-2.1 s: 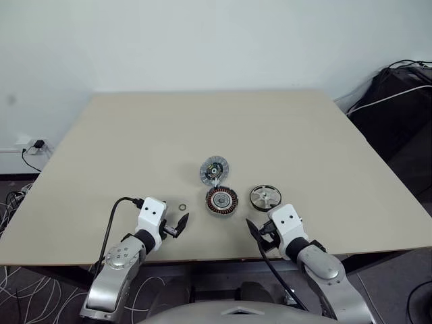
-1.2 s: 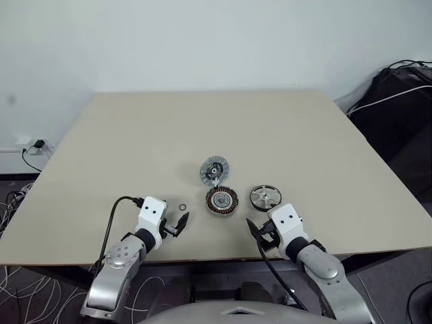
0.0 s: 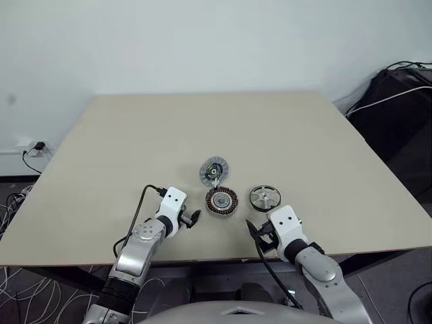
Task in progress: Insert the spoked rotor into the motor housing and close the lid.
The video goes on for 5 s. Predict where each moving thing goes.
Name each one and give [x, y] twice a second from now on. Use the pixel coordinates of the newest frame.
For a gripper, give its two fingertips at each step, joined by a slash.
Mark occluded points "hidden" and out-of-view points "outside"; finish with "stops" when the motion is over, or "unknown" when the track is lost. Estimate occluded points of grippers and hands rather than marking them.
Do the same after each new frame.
small metal washer: [182, 207] hidden [191, 201] [223, 200] [223, 203] hidden hidden [222, 200] [222, 200] [222, 200] hidden
left gripper: [200, 210]/[178, 201] [193, 210]/[187, 207] [192, 202]/[187, 198] [225, 202]/[220, 197] [227, 204]/[222, 199] [231, 198]/[226, 194] [230, 198]/[223, 193] [227, 192]/[215, 183] [186, 199]/[183, 198] [184, 210]/[181, 210] [189, 218]/[186, 217]
right gripper: [246, 219]/[269, 213] [246, 219]/[269, 212] [246, 218]/[269, 211] [244, 218]/[267, 211] [244, 217]/[267, 210] [244, 216]/[267, 209] [243, 216]/[267, 209] [242, 214]/[264, 206] [232, 205]/[246, 195] [218, 198]/[224, 192] [217, 199]/[223, 194]

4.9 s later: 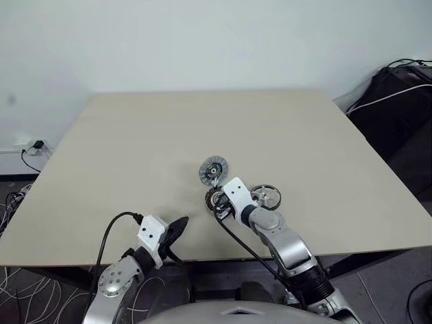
spoked rotor: [265, 198] [264, 197] [263, 197] [263, 196] [261, 196] [261, 196] [261, 196] [261, 196] [260, 194] [221, 188] [216, 193]
right gripper: [216, 199]/[222, 194] [220, 201]/[226, 195] [217, 198]/[223, 191] [227, 194]/[234, 187] [292, 200]/[297, 196] [274, 195]/[276, 189] [263, 199]/[262, 192] [268, 201]/[268, 195] [269, 203]/[269, 198] [233, 196]/[233, 190] [227, 200]/[226, 194]

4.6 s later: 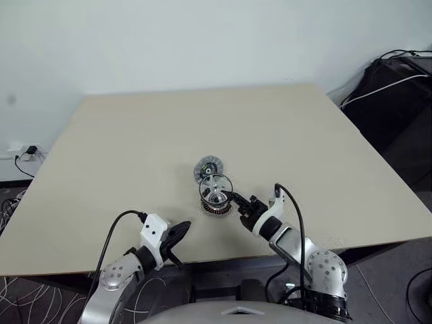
spoked rotor: [216, 190] [216, 194] [217, 197] [221, 196] [226, 197] [227, 197] [227, 197] [227, 197] [228, 197] stops
motor housing with copper coils: [217, 201] [217, 201] [217, 201] [221, 199] [226, 199] [227, 199] stops
round gray motor lid: [208, 171] [208, 171] [207, 171] [203, 173] [202, 180] [204, 180] [205, 180] [205, 180] [207, 179] [209, 180] [212, 182]
right gripper: [226, 197]/[225, 191] [227, 200]/[226, 195] [229, 201]/[228, 196] [234, 192]/[231, 183] [235, 186]/[235, 178] [229, 187]/[236, 181] [224, 195]/[228, 186] [232, 200]/[223, 177] [228, 215]/[233, 189] [231, 215]/[236, 189] [232, 215]/[237, 188]

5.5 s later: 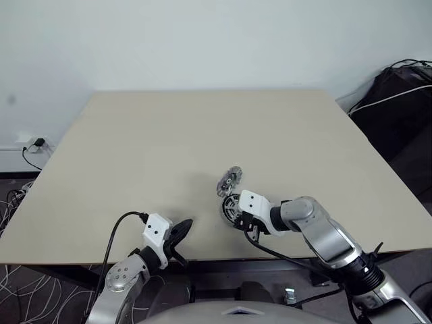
spoked rotor: [238, 208] [228, 205] [216, 200] [205, 200] [205, 201] [205, 201] [205, 201] [211, 200] [230, 205] [222, 206] [216, 205]
motor housing with copper coils: [236, 209] [227, 207] [216, 202] [205, 202] [205, 203] [205, 203] [205, 203] [211, 201] [228, 206] [221, 208] [216, 207]
round gray motor lid: [229, 182] [229, 178] [226, 175] [225, 177] [223, 181] [223, 181] [223, 181] [237, 186] [259, 194] [253, 197] [243, 199]
right gripper: [234, 225]/[245, 196] [218, 219]/[235, 194] [204, 212]/[223, 189] [203, 209]/[219, 188] [206, 218]/[216, 192] [208, 229]/[213, 202] [211, 219]/[215, 192] [214, 217]/[219, 190] [225, 221]/[236, 194] [216, 221]/[230, 195] [204, 213]/[220, 190]

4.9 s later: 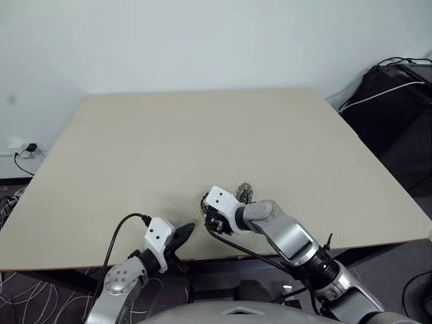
round gray motor lid: [244, 198] [242, 205] [245, 205] [244, 203] [237, 202] [227, 202] [222, 203] [217, 205] stops
right gripper: [206, 217]/[221, 194] [196, 194]/[217, 173] [260, 184]/[281, 167] [259, 202]/[267, 197] [242, 200]/[245, 197] [229, 200]/[232, 197] [223, 200]/[226, 197] [216, 200]/[219, 196] [206, 204]/[226, 188] [203, 210]/[226, 192] [206, 206]/[226, 191]

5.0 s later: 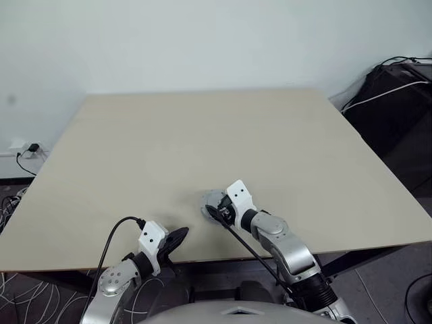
left gripper: [188, 228]/[186, 227] [189, 226]/[187, 225] [191, 224]/[188, 222] [192, 223]/[189, 221] [192, 223]/[189, 221] [192, 219]/[190, 217] [199, 209]/[197, 207] [205, 200]/[204, 197] [210, 199]/[209, 197] stops
right gripper: [206, 206]/[226, 191] [206, 205]/[226, 191] [206, 205]/[226, 191] [207, 203]/[225, 190] [208, 207]/[226, 192] [208, 207]/[226, 192] [208, 207]/[226, 192] [208, 207]/[226, 192] [213, 206]/[231, 193] [222, 204]/[244, 195] [232, 202]/[256, 196]

